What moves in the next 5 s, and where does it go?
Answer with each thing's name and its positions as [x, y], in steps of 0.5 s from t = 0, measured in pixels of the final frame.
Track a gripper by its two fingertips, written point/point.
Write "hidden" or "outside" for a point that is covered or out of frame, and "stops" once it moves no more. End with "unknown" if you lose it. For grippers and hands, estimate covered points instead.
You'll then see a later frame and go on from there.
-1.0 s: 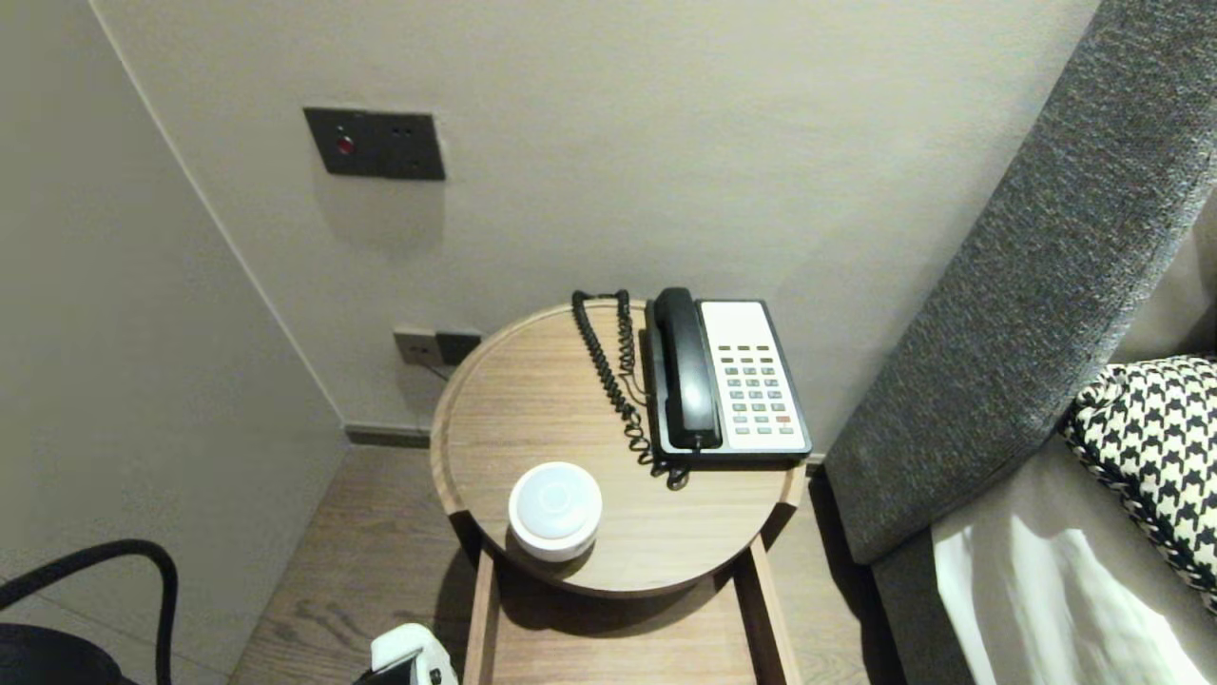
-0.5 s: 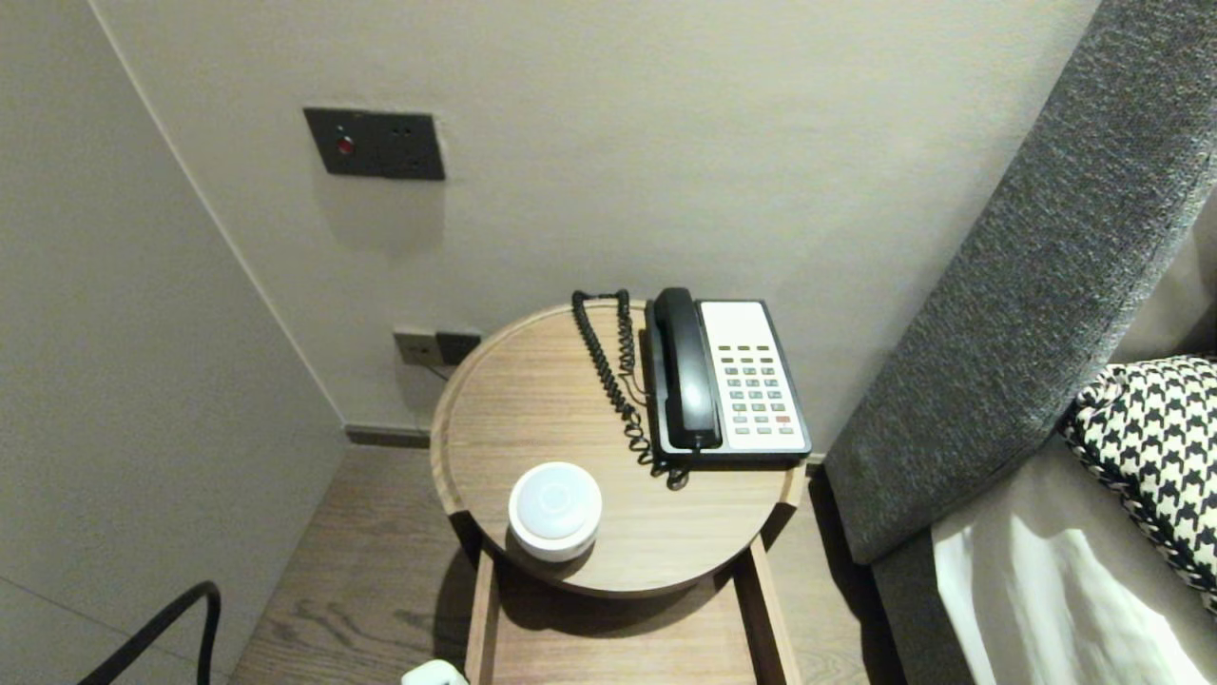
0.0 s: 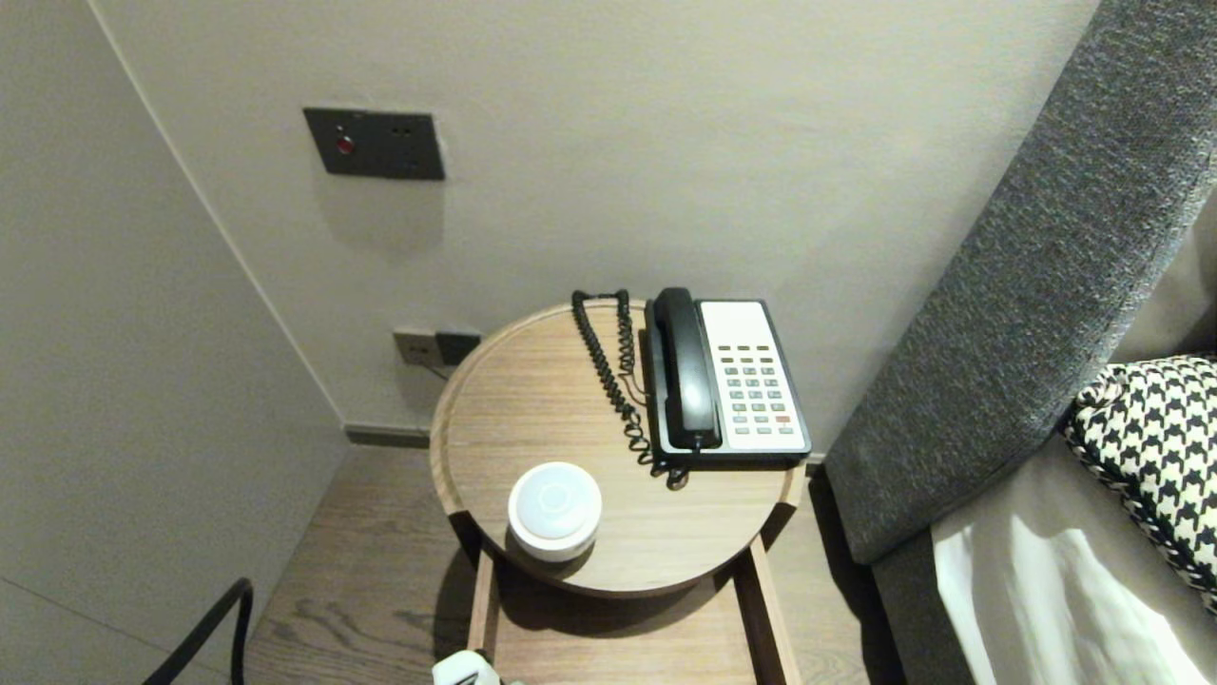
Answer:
wooden nightstand drawer: [629, 651] [629, 646] [629, 626] [625, 583] [622, 540] [620, 514] [619, 507] stops
robot's left gripper: outside outside outside outside [525, 650]/[527, 651] [535, 617]/[537, 618] [533, 602]/[535, 603] [498, 650]/[499, 651] outside [282, 604]/[284, 603] [169, 611]/[172, 610]

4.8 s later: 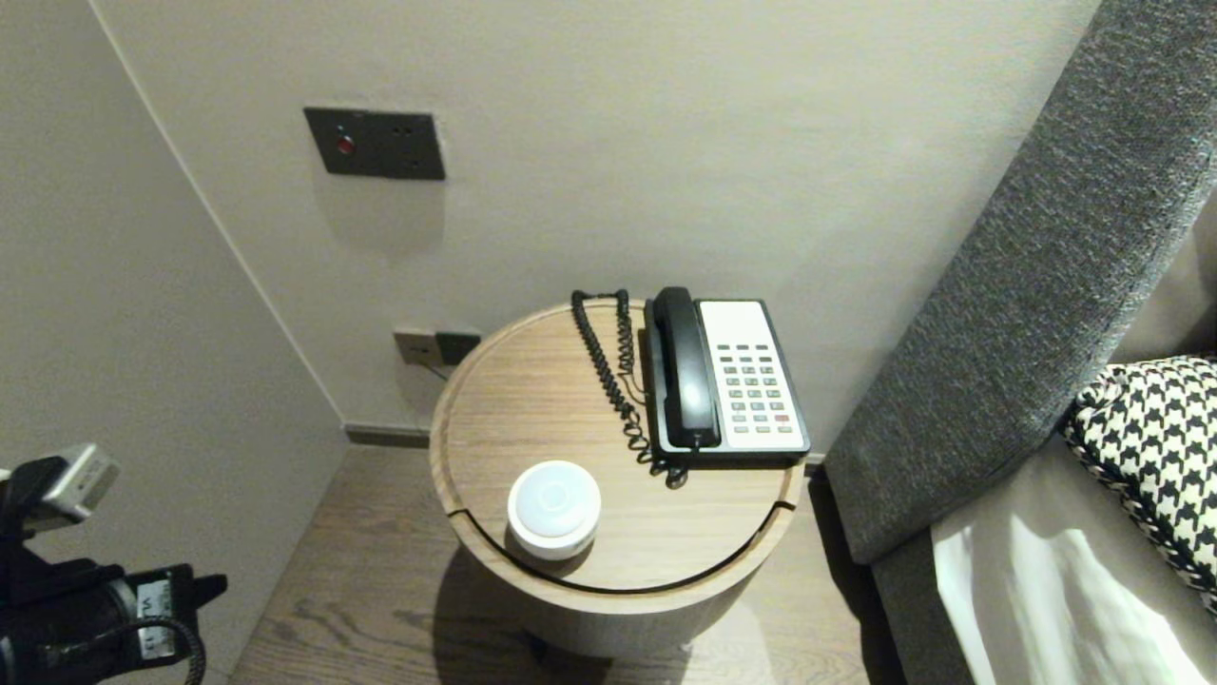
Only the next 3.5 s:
robot's left gripper: [222, 585]/[224, 585] outside outside outside outside outside stops

